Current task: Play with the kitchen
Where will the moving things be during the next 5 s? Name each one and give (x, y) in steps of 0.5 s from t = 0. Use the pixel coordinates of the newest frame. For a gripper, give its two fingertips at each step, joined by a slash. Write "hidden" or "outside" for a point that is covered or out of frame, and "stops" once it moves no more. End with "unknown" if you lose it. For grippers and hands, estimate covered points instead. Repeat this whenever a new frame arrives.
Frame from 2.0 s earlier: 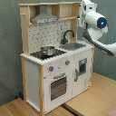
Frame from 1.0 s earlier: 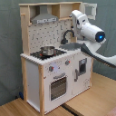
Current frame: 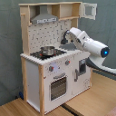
gripper: (68, 32)/(71, 39) (69, 38)/(73, 44) (70, 45)/(73, 50) (71, 52)/(74, 55) (72, 57)/(76, 60) (74, 62)/(77, 63) (73, 63)/(78, 64) (70, 63)/(75, 64) (67, 61)/(71, 64) (64, 62)/(69, 65) (67, 64)/(67, 64)

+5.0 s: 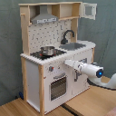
gripper: (67, 64)/(67, 64) (67, 64)/(67, 64) (67, 64)/(67, 64) (67, 64)/(67, 64) (67, 64)/(67, 64) (65, 65)/(68, 63) (64, 67)/(70, 64) (65, 69)/(71, 67) (66, 68)/(72, 68) (66, 70)/(72, 71) (66, 70)/(71, 72)

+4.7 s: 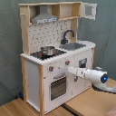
white oven door with window: (58, 89) (58, 89) (58, 89) (58, 89) (58, 89) (58, 89) (58, 89) (58, 89) (58, 89) (60, 91) (62, 92)
gripper: (66, 70)/(71, 71) (66, 70)/(71, 73) (66, 69)/(70, 74) (67, 68)/(70, 74) (67, 69)/(70, 76) (67, 70)/(69, 77) (67, 71)/(68, 79) (64, 70)/(64, 79) (63, 75)/(63, 75) (66, 76)/(66, 76) (68, 78)/(68, 78)

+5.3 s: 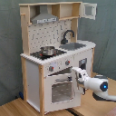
white oven door with window: (63, 93) (64, 94) (64, 94) stops
gripper: (69, 79)/(69, 79) (70, 80)/(70, 80) (70, 82)/(70, 82) (70, 77)/(71, 87) (71, 79)/(74, 89) (71, 75)/(73, 84) (72, 70)/(74, 80) (73, 65)/(75, 74) (74, 60)/(76, 68) (75, 54)/(78, 62) (76, 50)/(81, 57)

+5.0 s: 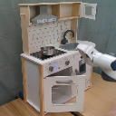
gripper: (76, 50)/(81, 57) (78, 46)/(83, 53) (79, 44)/(85, 50) (79, 44)/(86, 49) (78, 46)/(86, 50) (78, 48)/(87, 51) (78, 50)/(87, 52) (77, 54)/(87, 55) (77, 58)/(87, 59) (77, 63)/(87, 63) (76, 67)/(86, 67)

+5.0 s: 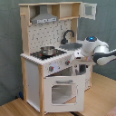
white oven door with window: (64, 94) (64, 94) (64, 94) (64, 94) (64, 94) (64, 94) (64, 94) (65, 95) (65, 96) (65, 97) (65, 99)
gripper: (76, 67)/(86, 67) (74, 70)/(84, 70) (73, 72)/(83, 73) (76, 74)/(80, 75) (78, 75)/(78, 75) (79, 79)/(79, 79) (79, 81)/(79, 81) (79, 82)/(79, 82) (78, 84)/(78, 84) (77, 85)/(77, 85) (76, 86)/(76, 86)

